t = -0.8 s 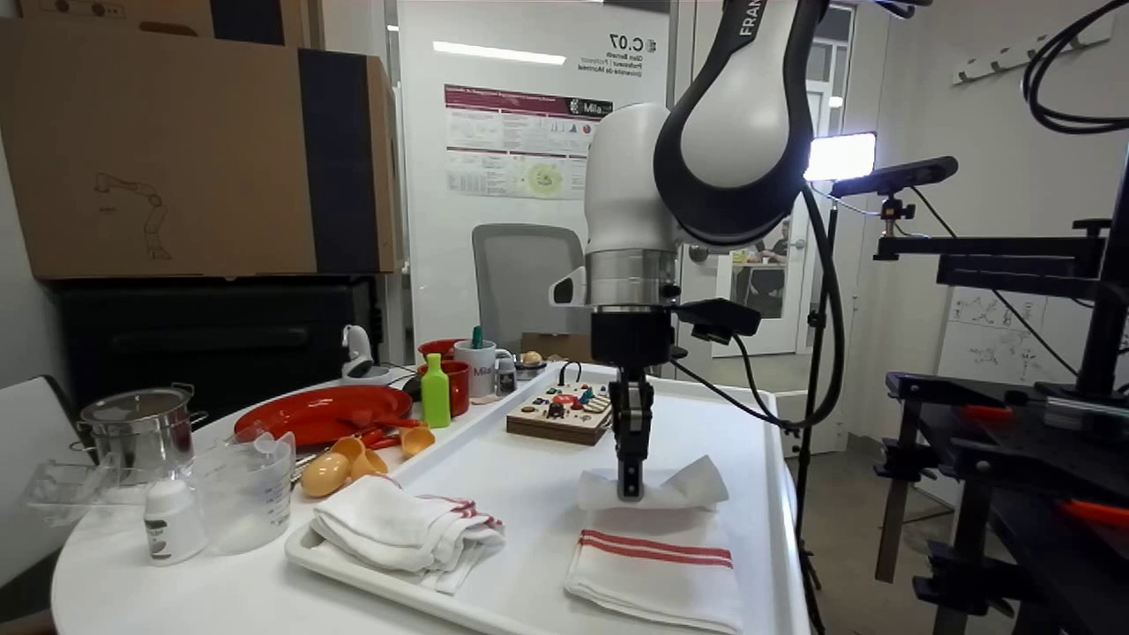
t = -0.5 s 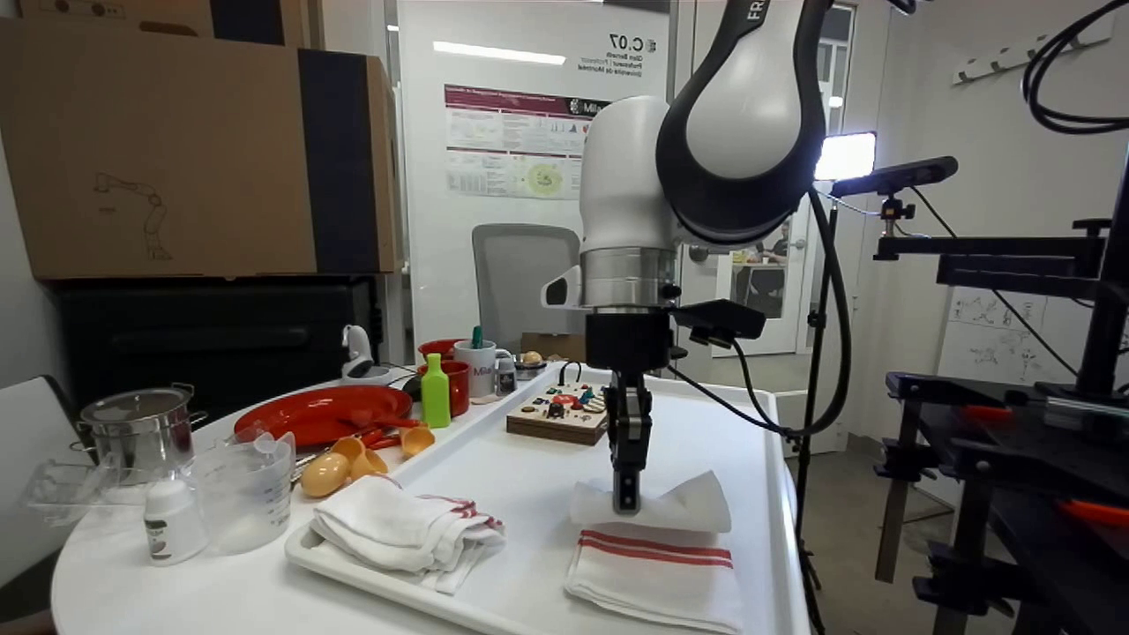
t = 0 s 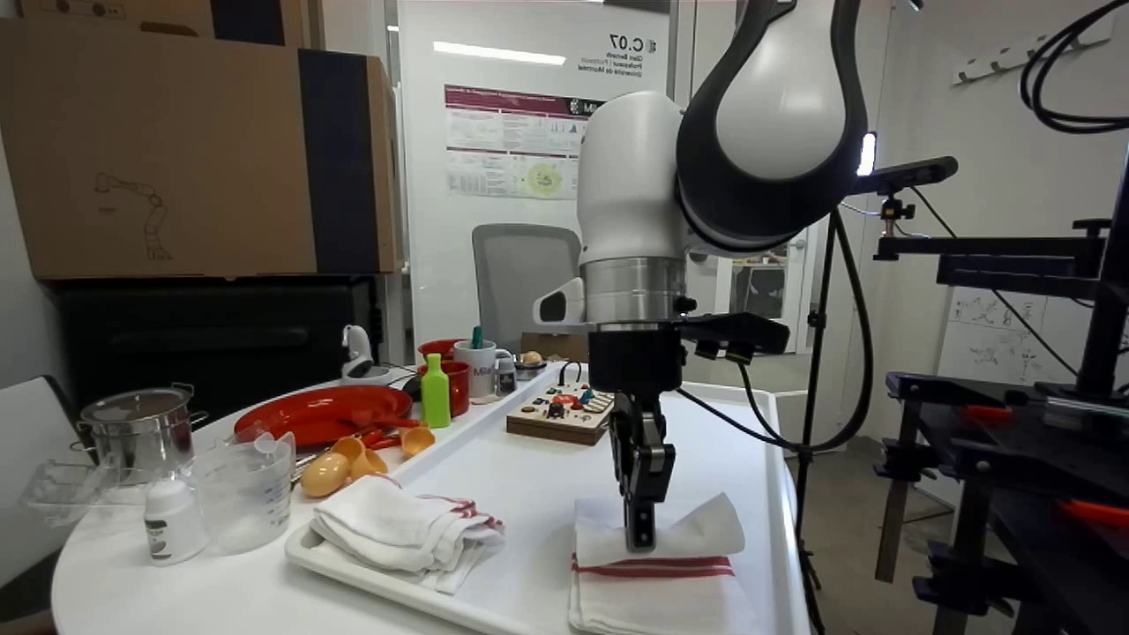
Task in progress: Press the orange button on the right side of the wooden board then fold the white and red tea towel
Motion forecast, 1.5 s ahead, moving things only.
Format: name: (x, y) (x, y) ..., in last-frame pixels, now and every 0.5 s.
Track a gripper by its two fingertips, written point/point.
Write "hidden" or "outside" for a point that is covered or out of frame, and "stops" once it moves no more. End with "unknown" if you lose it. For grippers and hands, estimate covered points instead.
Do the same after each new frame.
gripper: (635, 546)/(637, 550) (644, 557)/(657, 577) (638, 527)/(670, 572) (644, 492)/(658, 532)

